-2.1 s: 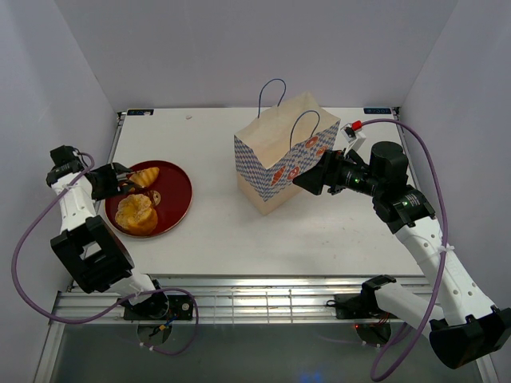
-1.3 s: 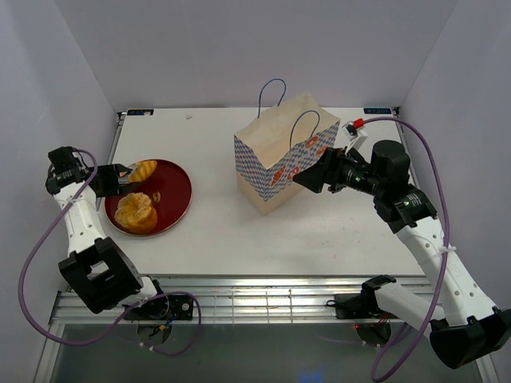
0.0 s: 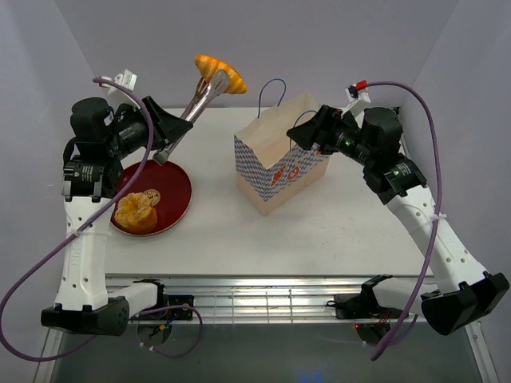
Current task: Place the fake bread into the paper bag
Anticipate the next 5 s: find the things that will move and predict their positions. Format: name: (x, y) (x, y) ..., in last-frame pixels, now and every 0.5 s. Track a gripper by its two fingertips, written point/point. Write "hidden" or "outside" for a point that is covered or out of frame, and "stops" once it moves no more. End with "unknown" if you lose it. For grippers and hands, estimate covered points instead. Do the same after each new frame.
fake croissant: (220, 74) (239, 70) (258, 82) (262, 98) (259, 115) (263, 135) (269, 163) (282, 170) stops
metal tongs: (191, 116) (200, 115) (217, 121) (224, 131) (221, 144) (224, 146) (225, 145) (207, 137) (174, 152) (159, 186) (158, 199)
robot's left gripper: (183, 126)/(191, 123) (189, 125)/(197, 125) (224, 131)/(232, 134) (215, 136)/(225, 138) (211, 152)/(222, 155) (212, 153)/(225, 157) (211, 152)/(225, 158) (201, 144)/(215, 147) (156, 156)/(172, 151) (145, 200)/(159, 193) (144, 215)/(159, 207)
robot's right gripper: (288, 131)/(306, 133) (273, 129)/(293, 128) (288, 128)/(296, 128) (294, 127)/(299, 128) (292, 129)/(298, 129) (289, 129)/(295, 129) (288, 130)/(294, 130) (288, 133)/(294, 132) (276, 131)/(303, 128) (278, 145)/(303, 139) (279, 150)/(303, 143)

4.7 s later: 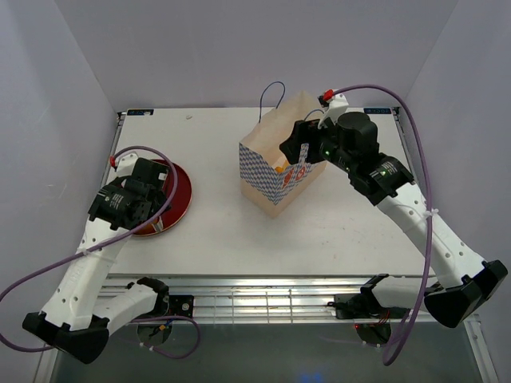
round fake bread bun: (136, 213) (136, 213) (136, 213) (140, 213) (143, 208) (153, 180) (181, 130) (240, 101) (257, 103) (259, 105) (271, 118)
metal tongs: (159, 199) (157, 199) (157, 200) (157, 205) (157, 202) (157, 179) (169, 142) (205, 121) (216, 121) (218, 124) (228, 133)
robot's left gripper: (146, 212)/(160, 205) (143, 211)/(158, 203) (144, 213)/(158, 206) (148, 217)/(161, 211) (151, 212)/(159, 209) (154, 185)/(162, 181) (169, 145)/(176, 142) (203, 126)/(208, 124) (212, 129)/(216, 127) (214, 131)/(218, 129) (225, 140)/(228, 139)
robot's right gripper: (281, 146)/(305, 139) (278, 152)/(302, 145) (278, 153)/(301, 146) (278, 153)/(301, 146) (279, 152)/(303, 145) (281, 152)/(305, 146) (288, 149)/(313, 145) (290, 134)/(316, 134) (287, 121)/(304, 123) (292, 121)/(299, 121) (296, 122)/(299, 122)

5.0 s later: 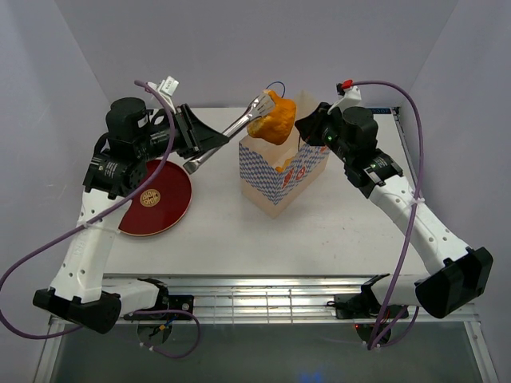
round fake bread bun: (272, 119) (279, 127) (278, 132) (276, 148) (274, 176) stops
metal tongs: (229, 133) (235, 139) (237, 142) (239, 144) (235, 142) (218, 148) (195, 165) (197, 176) (213, 189) (216, 191) (220, 191)
robot's left gripper: (225, 140)/(228, 139) (231, 146)/(235, 145) (232, 153)/(239, 150) (230, 153)/(238, 150) (228, 154)/(237, 151) (205, 147)/(216, 146) (187, 168)/(200, 166) (198, 177)/(209, 174) (211, 192)/(221, 190) (211, 199)/(222, 197) (209, 198)/(229, 194)
robot's right gripper: (296, 122)/(299, 122) (298, 121)/(300, 122) (298, 123)/(302, 123) (298, 124)/(303, 124) (297, 124)/(302, 125) (287, 131)/(310, 132) (304, 151)/(327, 147) (304, 183)/(325, 178) (305, 190)/(326, 185) (306, 194)/(327, 190) (306, 199)/(327, 194)

